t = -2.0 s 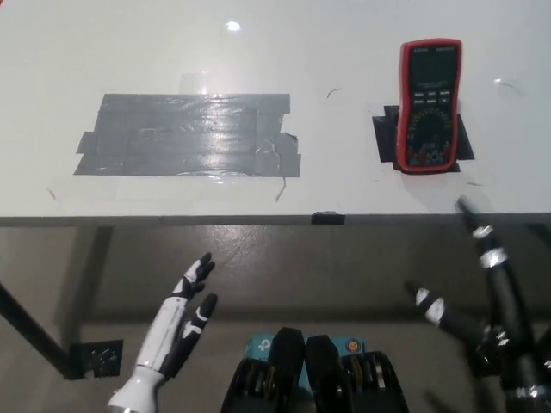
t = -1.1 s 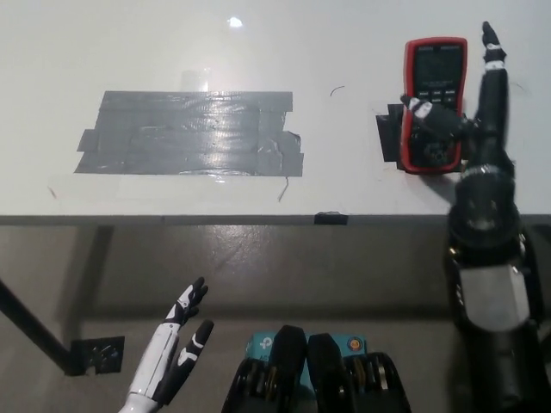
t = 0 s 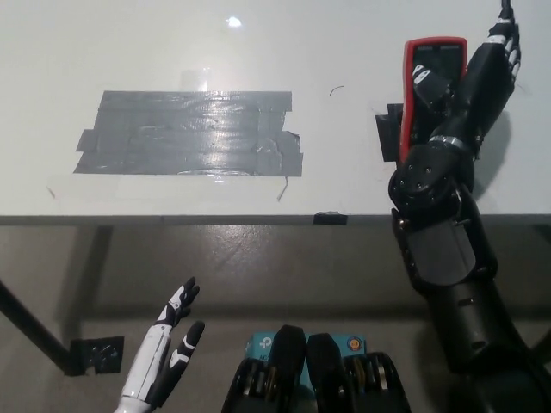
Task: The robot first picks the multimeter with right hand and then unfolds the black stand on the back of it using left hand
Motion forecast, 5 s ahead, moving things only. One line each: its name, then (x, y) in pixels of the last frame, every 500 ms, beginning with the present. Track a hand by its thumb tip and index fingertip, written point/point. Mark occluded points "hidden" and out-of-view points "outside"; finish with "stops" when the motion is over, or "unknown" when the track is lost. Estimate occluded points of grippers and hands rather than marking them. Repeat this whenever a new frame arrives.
red multimeter: (434, 106) (434, 106) (434, 106) (434, 106) (434, 106) (434, 106) (443, 96) (453, 87) (468, 143) (474, 201) (453, 230)
left robot hand: (201, 323)/(194, 278) (198, 321)/(193, 277) (197, 320)/(193, 275) (196, 319)/(191, 274) (196, 318)/(191, 272) (193, 316)/(189, 270) (191, 311)/(186, 266) (192, 301)/(186, 255) (193, 290)/(187, 242) (218, 216)/(211, 157) (267, 156)/(262, 89)
right robot hand: (415, 68)/(505, 0) (410, 75)/(499, 6) (403, 86)/(490, 26) (401, 97)/(485, 40) (397, 107)/(478, 52) (395, 118)/(475, 72) (410, 95)/(479, 87) (422, 86)/(488, 81) (446, 129)/(492, 141) (462, 190)/(497, 205) (450, 225)/(470, 240)

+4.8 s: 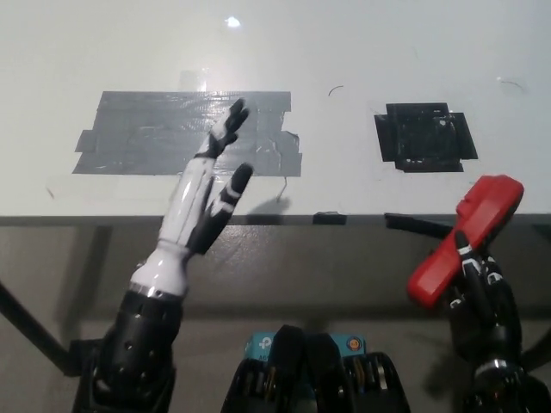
red multimeter: (466, 240) (434, 215) (436, 191) (439, 169) (445, 161) (440, 153) (437, 127) (446, 101) (452, 104) (462, 97) (469, 80)
left robot hand: (248, 165)/(242, 100) (295, 141)/(292, 73) (315, 145)/(325, 65) (321, 144)/(344, 51) (213, 111)/(220, 19) (87, 116)/(99, 0) (143, 210)/(202, 0) (275, 299)/(330, 0) (292, 305)/(337, 11) (324, 333)/(357, 50) (355, 367)/(391, 92)
right robot hand: (459, 232)/(485, 251) (436, 213)/(448, 222) (454, 203)/(397, 174) (471, 192)/(358, 133) (480, 185)/(361, 125) (473, 176)/(359, 121) (466, 151)/(363, 102) (476, 127)/(375, 79) (486, 131)/(380, 77) (497, 124)/(389, 68) (510, 108)/(398, 42)

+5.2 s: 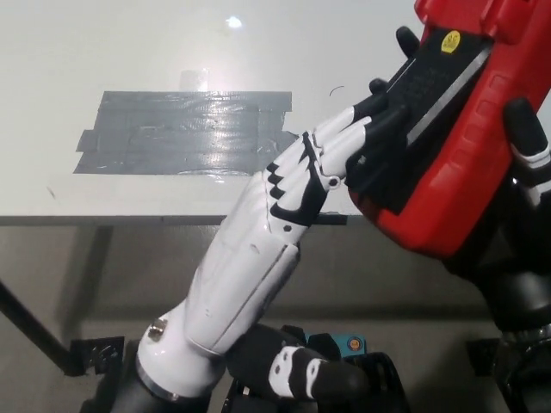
red multimeter: (471, 73) (475, 39) (519, 0) (521, 0) (522, 9) (516, 47) (450, 110) (413, 126) (406, 125) (410, 129) (410, 129)
left robot hand: (367, 381)/(406, 108) (381, 401)/(389, 114) (433, 411)/(437, 180) (429, 409)/(429, 183) (385, 394)/(376, 187) (344, 380)/(325, 196) (337, 374)/(317, 200) (332, 374)/(314, 202) (329, 374)/(313, 203) (328, 373)/(312, 201) (320, 362)/(307, 197)
right robot hand: (516, 102)/(402, 30) (534, 60)/(425, 0) (549, 13)/(474, 0) (549, 0)/(481, 0) (549, 7)/(505, 0) (516, 45)/(528, 23) (430, 116)/(469, 81) (391, 139)/(425, 88) (385, 145)/(401, 79) (388, 121)/(407, 52) (397, 65)/(440, 14)

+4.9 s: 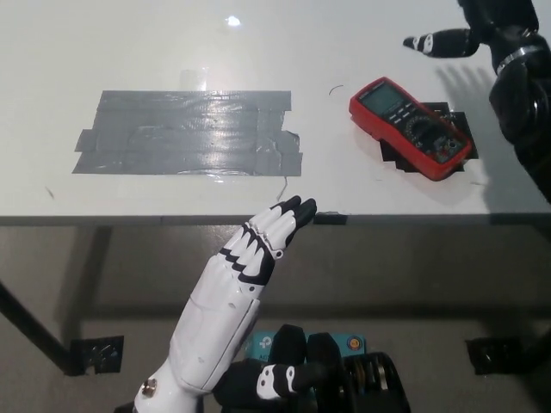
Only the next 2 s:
left robot hand: (328, 373)/(314, 200) (289, 319)/(276, 185) (233, 264)/(223, 174) (179, 253)/(174, 198) (172, 287)/(170, 239)
right robot hand: (404, 42)/(448, 0) (370, 157)/(407, 69) (353, 238)/(394, 129) (360, 282)/(411, 180) (366, 319)/(412, 217)

